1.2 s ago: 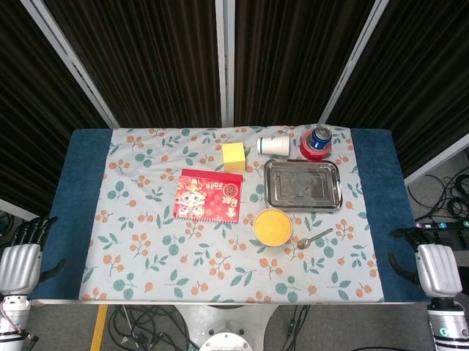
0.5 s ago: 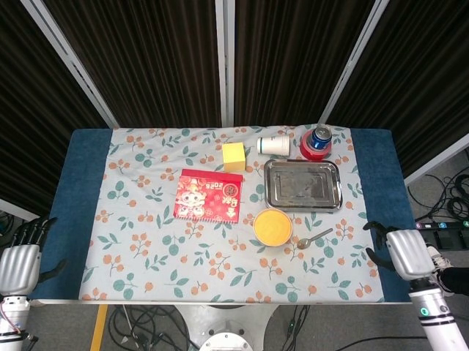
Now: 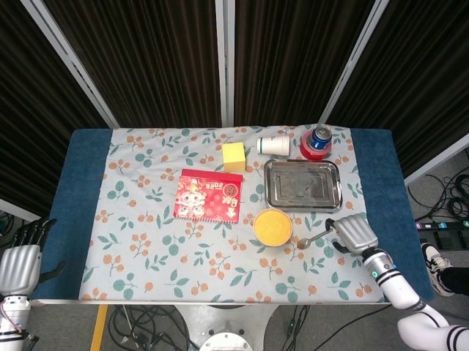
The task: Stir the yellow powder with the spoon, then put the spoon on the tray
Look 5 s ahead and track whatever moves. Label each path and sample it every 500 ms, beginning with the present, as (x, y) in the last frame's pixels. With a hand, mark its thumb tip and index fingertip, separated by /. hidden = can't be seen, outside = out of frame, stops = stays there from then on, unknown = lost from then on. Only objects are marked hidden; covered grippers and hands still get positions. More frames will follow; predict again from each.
metal spoon: (314, 239) (314, 239) (314, 239) (314, 239) (312, 233) (298, 218) (278, 216) hidden hidden hidden hidden
right robot hand: (333, 243)/(328, 230) (323, 240)/(319, 233) (321, 240)/(317, 233) (320, 238)/(317, 233) (318, 231)/(315, 225) (304, 213)/(297, 205) (288, 203)/(281, 202) (280, 208)/(273, 206) (283, 212)/(276, 210) stops

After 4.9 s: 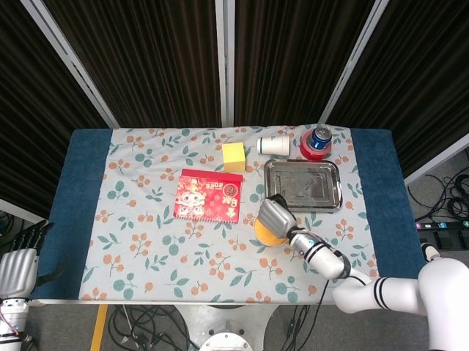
metal spoon: hidden hidden hidden hidden (273, 222) (273, 221) (274, 220) (280, 215) (289, 206) (302, 192) (301, 193)
right robot hand: (284, 208)/(277, 207) (279, 217)/(273, 214) (285, 218)/(279, 213) (287, 220)/(280, 214) (283, 221)/(277, 216) (281, 216)/(276, 215) (283, 213)/(277, 214) (289, 210)/(282, 206) (296, 205)/(289, 195) (310, 193)/(305, 180) (309, 197)/(307, 180)

